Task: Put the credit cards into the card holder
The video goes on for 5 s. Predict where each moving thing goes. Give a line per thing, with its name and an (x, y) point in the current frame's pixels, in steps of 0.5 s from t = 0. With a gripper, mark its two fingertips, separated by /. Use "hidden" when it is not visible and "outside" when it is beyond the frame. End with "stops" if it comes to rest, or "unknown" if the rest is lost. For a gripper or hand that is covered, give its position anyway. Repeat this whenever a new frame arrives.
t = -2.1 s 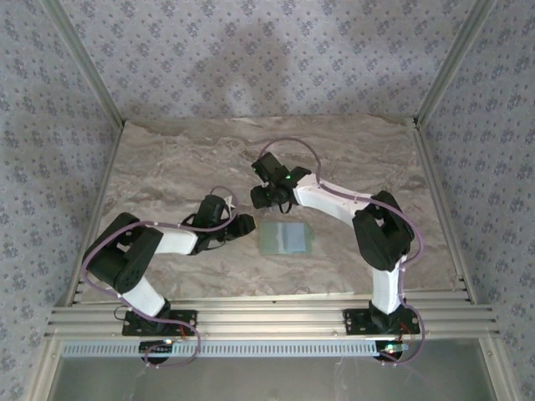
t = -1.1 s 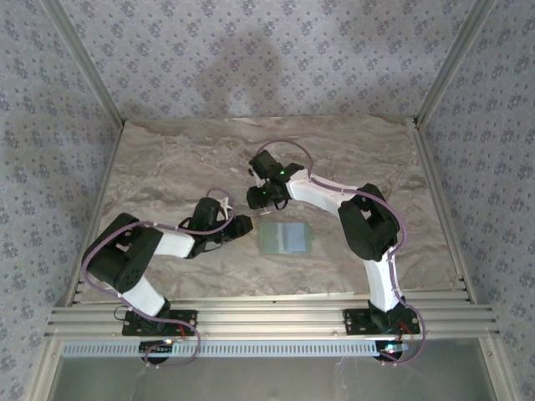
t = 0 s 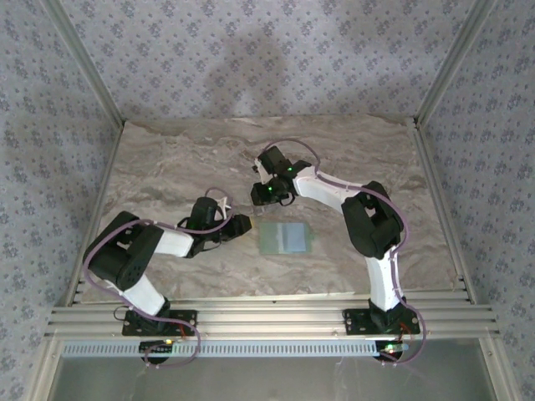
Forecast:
black credit card: hidden hidden hidden (253, 197) (256, 199) (258, 202) (261, 201) (263, 199) (265, 196) (267, 195) (270, 192)
black credit card: hidden hidden hidden (252, 199) (255, 201) (258, 202) (260, 201) (263, 199) (265, 196) stops
black credit card: hidden hidden hidden (251, 200) (254, 201) (257, 203) (260, 201) (263, 199) (265, 196) stops
clear plastic card stand: (265, 198) (265, 198) (265, 198) (264, 197) (267, 198) (270, 199) (272, 199) (274, 198) stops
robot's left gripper: (246, 227)/(252, 223) (247, 227)/(252, 224) (247, 227)/(253, 224) (247, 227)/(253, 223) (246, 226)/(250, 223) (249, 207)/(252, 204) (259, 195)/(261, 194) (264, 193)/(265, 192) stops
robot's right gripper: (255, 201)/(262, 200) (255, 201)/(261, 200) (257, 200)/(261, 200) (260, 200)/(261, 200) (267, 199)/(268, 199) (270, 200)/(270, 200) stops

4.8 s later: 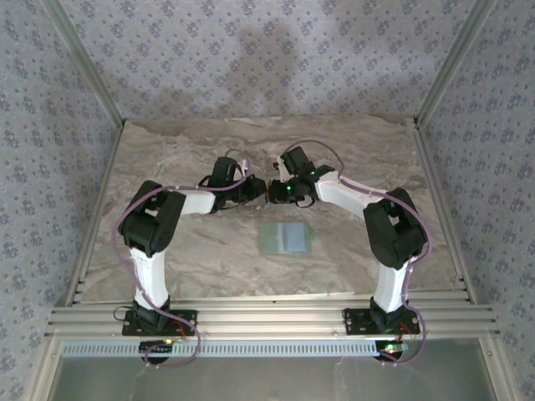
black credit card: (267, 194) (273, 189) (277, 198) (282, 215) (288, 231) (287, 231) (286, 234) (287, 237) (289, 241) stops
robot's left gripper: (266, 190)/(267, 189) (266, 189)/(268, 188) (253, 198)/(258, 195) (253, 224)/(264, 223) (255, 233)/(267, 235) stops
robot's right gripper: (270, 198)/(274, 198) (277, 197)/(277, 197) (287, 196)/(288, 196) (290, 218)/(291, 218) (293, 240)/(293, 240) (292, 241)/(292, 241) (290, 242)/(290, 242) (291, 246)/(292, 246) (295, 250)/(295, 251) (301, 250)/(301, 250) (296, 249)/(296, 249)

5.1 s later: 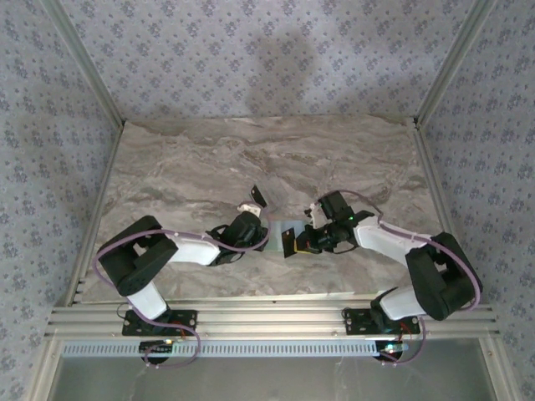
black credit card: (289, 242) (287, 243) (283, 239) (278, 235) (272, 238) stops
robot's left gripper: (258, 232)/(265, 233) (257, 232)/(264, 233) (257, 232)/(264, 233) (257, 232)/(265, 234) (257, 232)/(267, 233) (253, 242)/(257, 243) stops
robot's right gripper: (295, 249)/(296, 249) (293, 250)/(294, 250) (290, 243)/(291, 243) (285, 242)/(286, 242) (278, 246)/(279, 246) (276, 249)/(276, 249) (273, 251)/(274, 251) (270, 251)/(281, 249) (279, 243)/(287, 240) (285, 237)/(294, 234) (287, 240)/(299, 235)

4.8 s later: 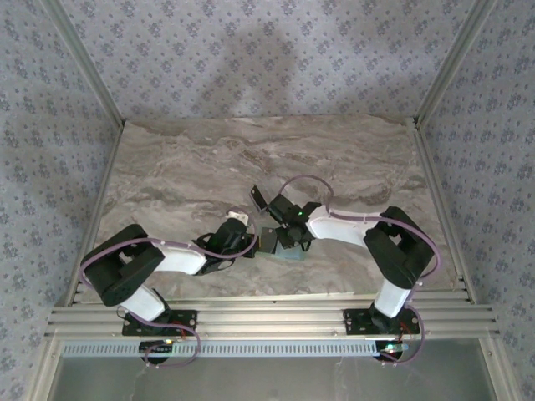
green card holder: (281, 243) (282, 243) (284, 244) (287, 245) (291, 246) (293, 246) (293, 246) stops
black credit card: (268, 241) (269, 241) (272, 240) (275, 240) stops
robot's left gripper: (255, 241)/(257, 242) (255, 241)/(257, 241) (257, 240)/(259, 240) (258, 239)/(261, 239) (262, 238)/(265, 238) (266, 238)/(270, 238) (266, 238)/(270, 238) (265, 243)/(268, 243) (245, 253)/(252, 254) (218, 243)/(227, 242) (221, 227)/(229, 224)
robot's right gripper: (287, 239)/(298, 236) (288, 238)/(294, 235) (289, 236)/(293, 234) (271, 237)/(283, 233) (267, 237)/(285, 233) (287, 238)/(300, 235) (292, 246)/(297, 245) (278, 241)/(289, 238) (277, 241)/(291, 236) (254, 214)/(275, 206) (251, 201)/(271, 195)

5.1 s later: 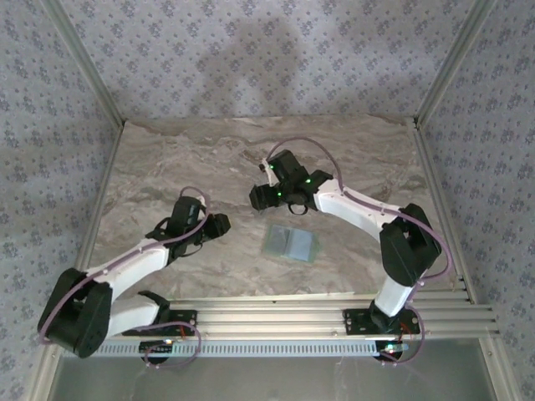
robot's left gripper: (220, 225)/(228, 222) (233, 214)/(239, 211) (234, 207)/(239, 203) (237, 206)/(242, 202) (246, 198)/(251, 195) (248, 198)/(253, 195) (248, 197)/(253, 194) stops
robot's right gripper: (255, 200)/(272, 195) (256, 199)/(268, 196) (251, 195)/(263, 192) (251, 200)/(263, 196) (255, 199)/(264, 197) (256, 203)/(266, 198) (256, 203)/(264, 198) (257, 201)/(265, 197) (260, 199)/(267, 197) (262, 200)/(268, 199) (267, 196)/(268, 196)

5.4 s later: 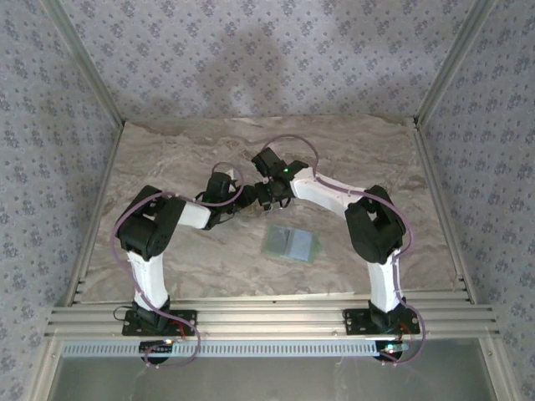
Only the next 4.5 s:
black credit card: (267, 200) (269, 198) (272, 196) (276, 195) (284, 197) (295, 229) (296, 244) (295, 246) stops
robot's left gripper: (252, 196)/(257, 193) (253, 195)/(257, 193) (253, 196)/(258, 193) (255, 207)/(262, 204) (255, 220)/(267, 220) (261, 227)/(273, 229) stops
robot's right gripper: (268, 196)/(268, 195) (273, 196)/(274, 196) (276, 192)/(276, 192) (281, 194)/(281, 194) (289, 196)/(290, 196) (304, 231)/(304, 231) (303, 245)/(304, 245) (300, 244)/(301, 244) stops

